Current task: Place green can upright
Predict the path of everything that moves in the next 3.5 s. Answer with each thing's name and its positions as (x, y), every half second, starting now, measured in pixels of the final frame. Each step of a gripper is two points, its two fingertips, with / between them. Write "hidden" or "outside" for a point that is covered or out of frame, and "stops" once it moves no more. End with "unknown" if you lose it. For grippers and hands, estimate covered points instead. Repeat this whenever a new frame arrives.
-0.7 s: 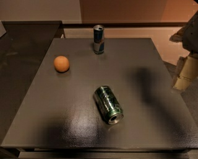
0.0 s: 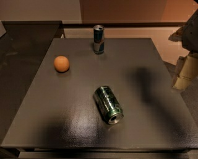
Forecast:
robot gripper: (169, 39)/(175, 91) (152, 38)/(168, 90) (134, 42)/(161, 92) (116, 49)/(155, 94) (101, 57)/(152, 94) (96, 63)/(150, 91) (93, 66)/(150, 90) (92, 67)/(149, 89)

